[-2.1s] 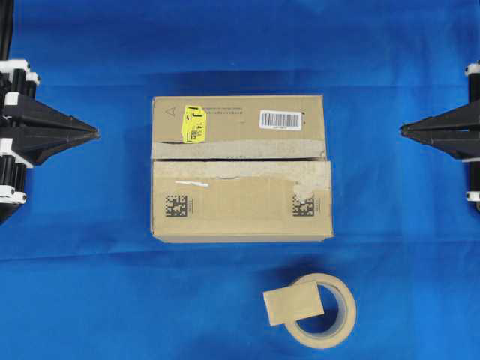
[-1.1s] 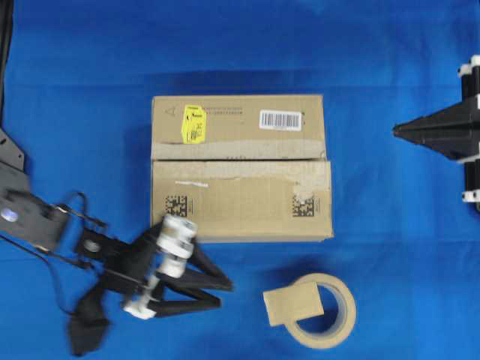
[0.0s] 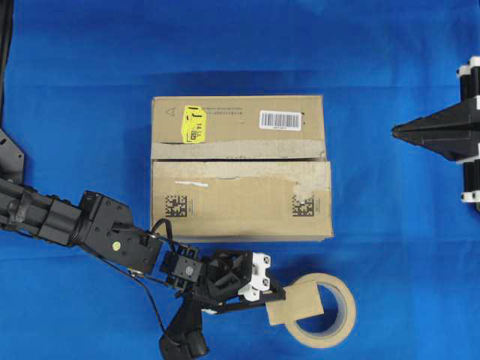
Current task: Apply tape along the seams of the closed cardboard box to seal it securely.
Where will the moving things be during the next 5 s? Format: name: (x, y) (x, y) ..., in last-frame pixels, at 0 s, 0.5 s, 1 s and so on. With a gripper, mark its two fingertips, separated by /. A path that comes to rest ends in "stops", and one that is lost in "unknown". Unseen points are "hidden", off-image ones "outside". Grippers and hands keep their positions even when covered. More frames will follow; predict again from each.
beige tape strip: (294, 303) (295, 303) (294, 309) (290, 250) (286, 190) (267, 163) (253, 163) (245, 163) stops
robot's left gripper: (286, 300)/(265, 306) (271, 307)/(269, 308) (290, 312)/(288, 313) (293, 297)/(291, 297) (286, 197)/(284, 198) (262, 155)/(260, 157) (244, 157)/(242, 159) (230, 160)/(228, 161) (225, 161)/(223, 162) stops
robot's right gripper: (403, 141)/(401, 124) (402, 142)/(401, 125) (401, 144)/(399, 127) (399, 145)/(397, 129) (397, 146)/(396, 129) (393, 147)/(391, 130) (391, 147)/(389, 131) (388, 145)/(387, 129) (379, 142)/(378, 126) (306, 159)/(307, 109) (252, 163)/(256, 121)

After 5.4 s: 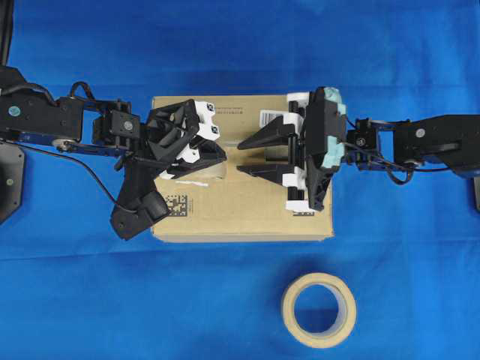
robot's left gripper: (225, 159)/(223, 160) (225, 157)/(223, 158) (220, 159)/(218, 160) (230, 149)/(206, 164) (232, 151)/(205, 164) (222, 152)/(194, 164) (232, 137)/(211, 160) (224, 148)/(223, 152) (233, 164)/(232, 167) (225, 163)/(224, 166) (205, 161)/(205, 164)
robot's right gripper: (241, 174)/(245, 136) (238, 178)/(242, 140) (240, 178)/(244, 141) (240, 177)/(245, 140) (241, 177)/(246, 140) (242, 177)/(247, 141) (251, 170)/(256, 131) (250, 148)/(251, 134) (234, 150)/(235, 137) (237, 161)/(239, 148) (262, 164)/(264, 152)

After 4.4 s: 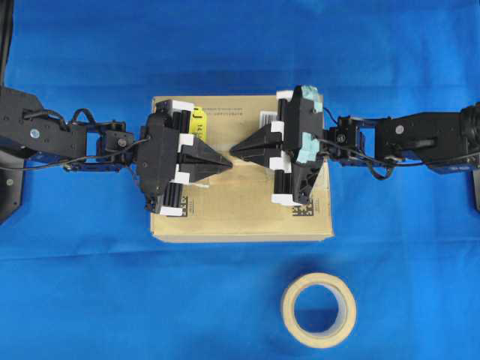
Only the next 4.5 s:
robot's left gripper: (227, 163)/(226, 166) (209, 162)/(209, 165) (215, 162)/(215, 165) (233, 187)/(233, 190) (217, 186)/(217, 189) (210, 183)/(210, 186) (203, 175)/(203, 178) (142, 166)/(141, 169) (89, 170)/(88, 174) (85, 174)/(84, 177)
robot's right gripper: (235, 158)/(237, 145) (256, 164)/(258, 152) (267, 156)/(269, 143) (241, 169)/(242, 156) (247, 180)/(249, 168) (270, 186)/(271, 174) (286, 187)/(287, 174) (366, 177)/(364, 162) (405, 181)/(402, 167) (398, 181)/(396, 167)

